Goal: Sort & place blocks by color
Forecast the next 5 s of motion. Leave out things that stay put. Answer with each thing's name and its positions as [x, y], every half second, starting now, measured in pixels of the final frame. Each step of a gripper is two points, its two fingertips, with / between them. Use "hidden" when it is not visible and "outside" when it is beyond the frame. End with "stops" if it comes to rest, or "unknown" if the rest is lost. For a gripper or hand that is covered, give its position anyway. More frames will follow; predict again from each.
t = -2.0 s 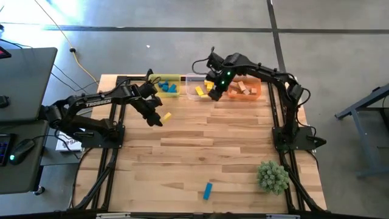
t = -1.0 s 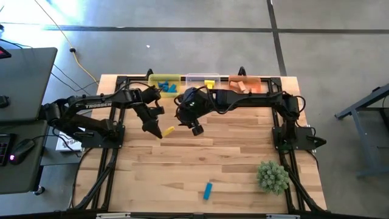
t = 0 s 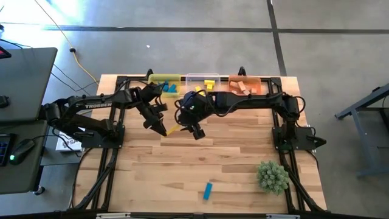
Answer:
long yellow block: [172, 130] [172, 130] [172, 130] [173, 127] [178, 114] [189, 91] [198, 76] [198, 80] hidden hidden hidden
robot's left gripper: [167, 134]/[166, 135] [168, 133]/[168, 134] [171, 131]/[170, 132] [172, 130]/[171, 132] [174, 120]/[175, 123] [173, 106]/[174, 108] [171, 96]/[174, 99] [170, 94]/[173, 96] [170, 94]/[173, 97] [168, 98]/[172, 100] [165, 101]/[168, 104]
robot's right gripper: [181, 130]/[178, 122] [178, 130]/[175, 123] [177, 129]/[175, 124] [178, 126]/[178, 125] [185, 117]/[184, 116] [194, 89]/[194, 88] [203, 77]/[203, 76] [202, 86]/[203, 85] [203, 89]/[205, 86] [201, 96]/[203, 93] [200, 122]/[201, 117]

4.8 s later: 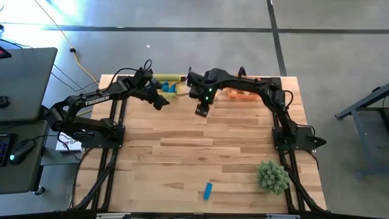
robot's left gripper: [166, 100]/[169, 103] [164, 105]/[168, 109] [165, 119]/[168, 123] [161, 135]/[165, 139] [157, 148]/[162, 152] [156, 152]/[160, 156] [156, 151]/[161, 156] [156, 151]/[161, 155] [156, 151]/[161, 155] [156, 151]/[161, 155] [157, 147]/[162, 151]
robot's right gripper: [201, 112]/[203, 108] [199, 133]/[200, 128] [203, 156]/[199, 149] [206, 184]/[198, 179] [210, 193]/[203, 189] [211, 187]/[205, 182] [210, 188]/[206, 184] [209, 191]/[203, 187] [210, 194]/[204, 190] [207, 190]/[205, 188] [204, 176]/[201, 174]

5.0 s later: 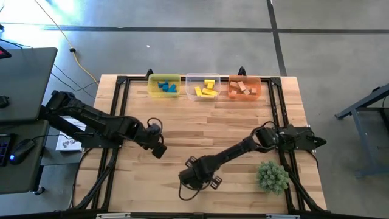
robot's left gripper: [157, 147]/[162, 151] [161, 130]/[166, 134] [164, 112]/[168, 114] [162, 97]/[166, 97] [165, 94]/[169, 94] [171, 96]/[174, 96] [171, 95]/[175, 95] [172, 96]/[174, 96] [173, 95]/[174, 95] [171, 91]/[171, 91] [163, 84]/[164, 84]
robot's right gripper: [204, 176]/[201, 174] [198, 159]/[196, 157] [195, 137]/[193, 134] [182, 110]/[182, 107] [183, 93]/[183, 90] [182, 92]/[183, 89] [179, 97]/[180, 94] [177, 97]/[178, 94] [177, 97]/[178, 94] [177, 97]/[180, 90] [176, 99]/[180, 92]

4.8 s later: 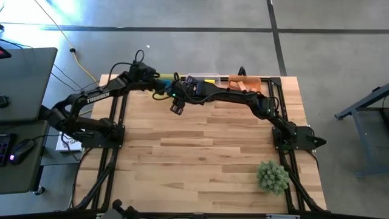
robot's left gripper: [165, 84]/[166, 85] [163, 86]/[164, 86] [163, 87]/[165, 87] [161, 79]/[165, 81] [160, 75]/[163, 77] [164, 90]/[167, 93] [164, 104]/[166, 107] [163, 120]/[164, 126] [158, 125]/[158, 131] [151, 117]/[151, 122] [152, 117]/[151, 122]
robot's right gripper: [176, 98]/[180, 91] [175, 100]/[180, 92] [175, 102]/[180, 95] [178, 107]/[182, 99] [179, 115]/[183, 107] [187, 109]/[190, 100] [189, 108]/[191, 99] [189, 111]/[189, 102] [188, 103]/[190, 94] [205, 78]/[208, 69] [218, 93]/[221, 86]

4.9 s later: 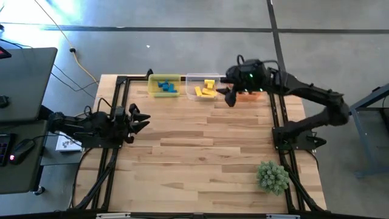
robot's right gripper: [215, 89]/[219, 81] [229, 106]/[232, 99] [239, 116]/[240, 110] [242, 120]/[242, 114] stops

